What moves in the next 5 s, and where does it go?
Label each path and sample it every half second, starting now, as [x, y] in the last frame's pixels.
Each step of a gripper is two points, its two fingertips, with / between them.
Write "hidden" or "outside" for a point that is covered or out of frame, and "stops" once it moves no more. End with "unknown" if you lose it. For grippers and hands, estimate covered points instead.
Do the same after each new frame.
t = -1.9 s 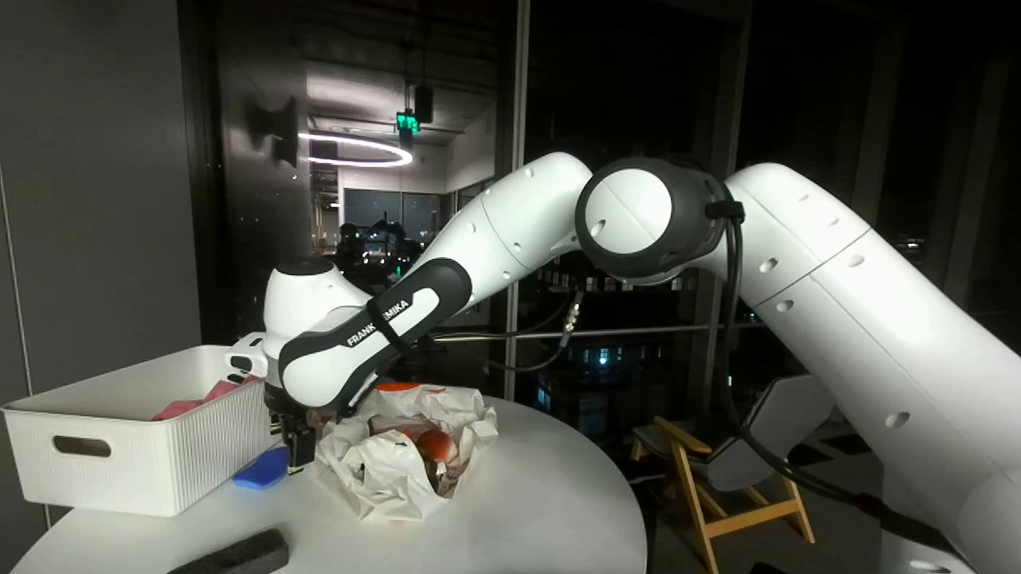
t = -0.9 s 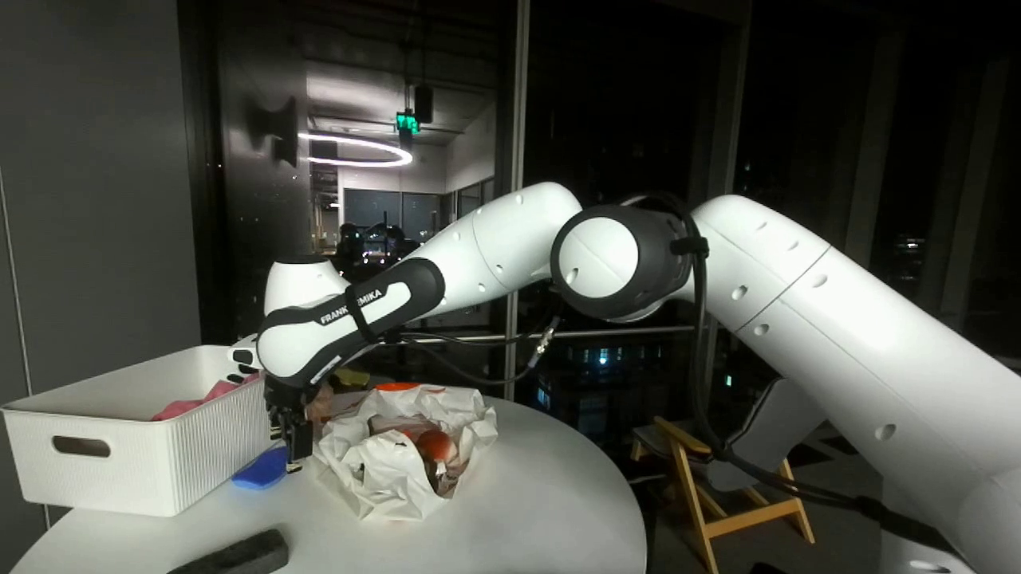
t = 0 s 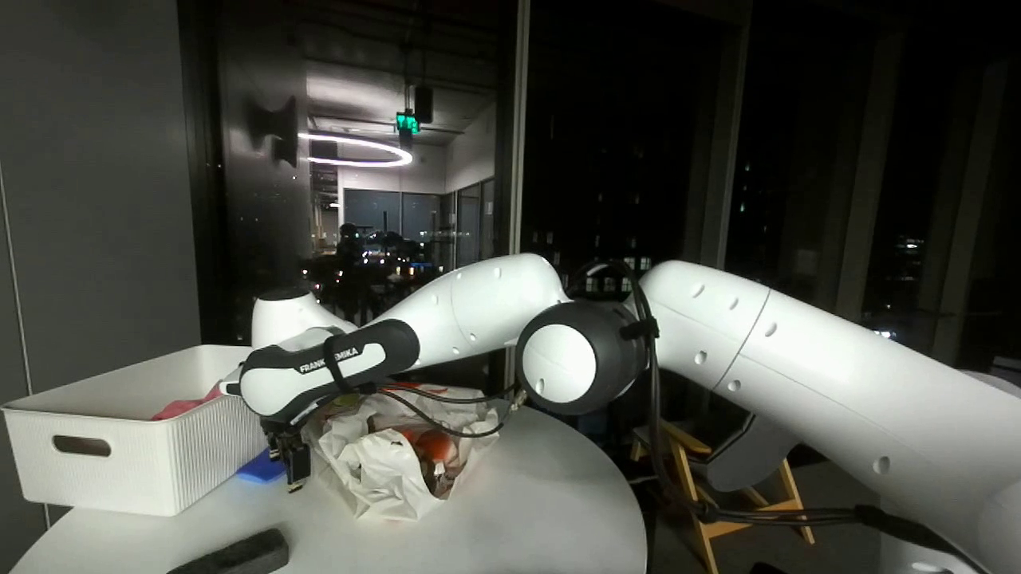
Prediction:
gripper: [279, 459]/[297, 488] [285, 459]/[294, 473] [277, 457]/[296, 485] [275, 457]/[288, 475] [292, 455]/[293, 458] [294, 441]/[300, 450] [279, 448]/[287, 458] [285, 458]/[287, 461] [304, 459]/[309, 463] [263, 422]/[280, 445] [267, 454]/[274, 464]

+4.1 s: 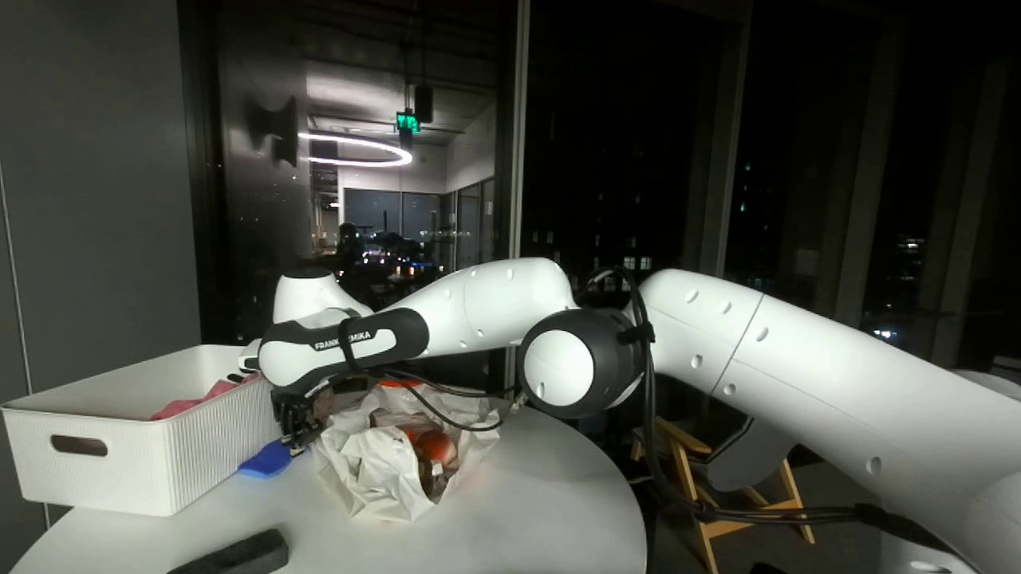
gripper: [293, 445]/[300, 454] [262, 428]/[279, 451] [269, 457]/[272, 461] [280, 457]/[282, 460] [297, 461]/[299, 464] [285, 442]/[296, 454] [251, 475]/[272, 494] [241, 497]/[261, 517] [246, 523]/[267, 542] [245, 528]/[265, 545] [234, 548]/[256, 563]

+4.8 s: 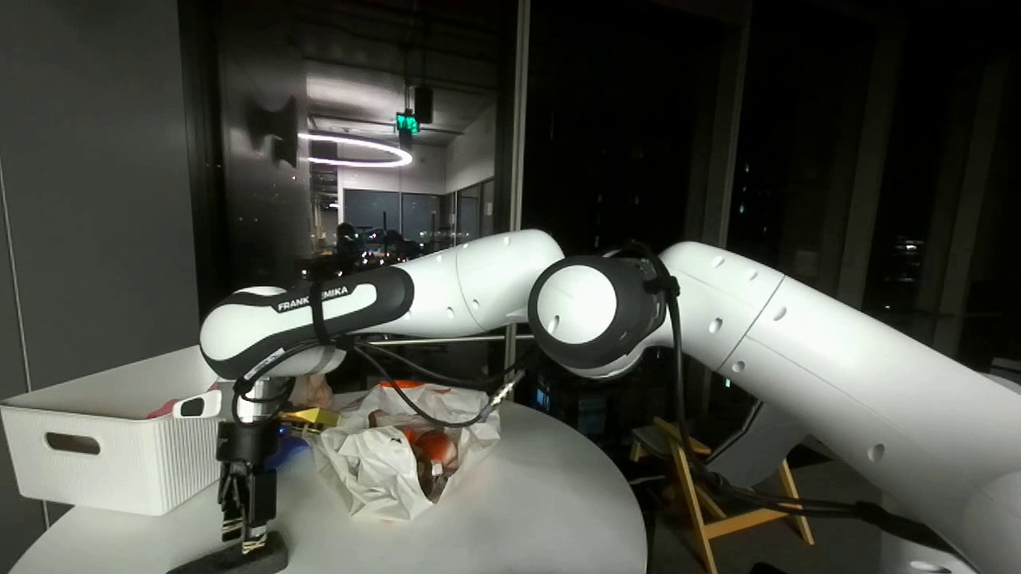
dark grey rectangular block: [231, 560] [236, 536] [242, 512] [257, 480] [313, 415] [380, 370] [438, 383] [418, 440] [413, 456] hidden hidden
gripper: [236, 538]/[257, 555] [244, 568]/outside [245, 567]/outside [268, 479]/[275, 502] [299, 400]/[299, 426] [404, 368]/[399, 393] [455, 380]/[454, 407] [439, 426]/[439, 455] [430, 417]/[433, 445] [416, 418]/[418, 460] [404, 403]/[406, 446]

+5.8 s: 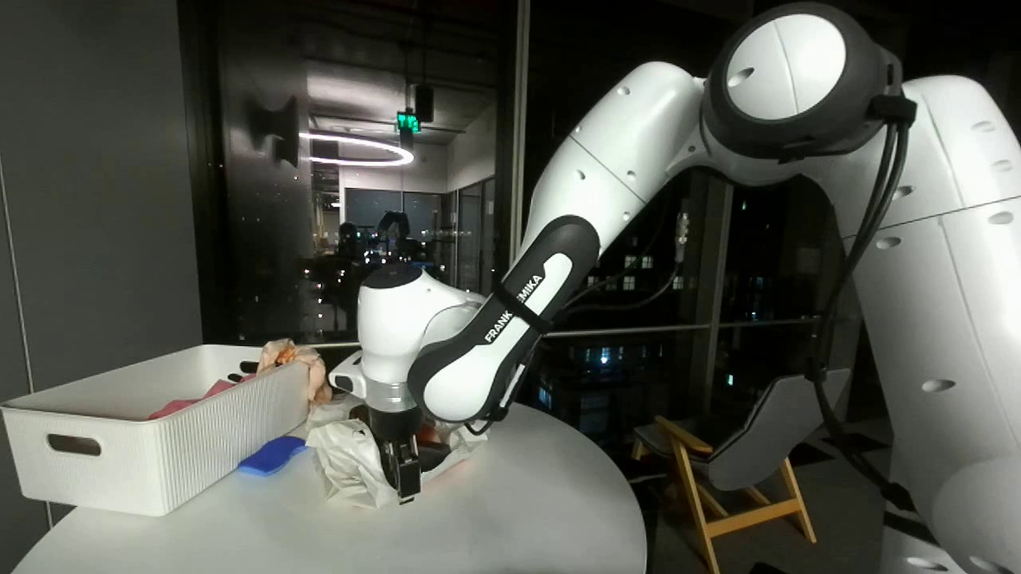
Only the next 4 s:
white and orange plastic bag: [392, 448] [392, 448] [392, 448] [392, 447] [391, 446] [385, 447] [384, 440] [396, 444] [390, 487]
gripper: [392, 456]/[406, 499] [411, 469]/[429, 508] [414, 470]/[431, 503] [410, 477]/[416, 490] [406, 488]/[407, 490] [385, 475]/[386, 478] [382, 419]/[384, 422] [397, 387]/[398, 391] [396, 460]/[406, 479]

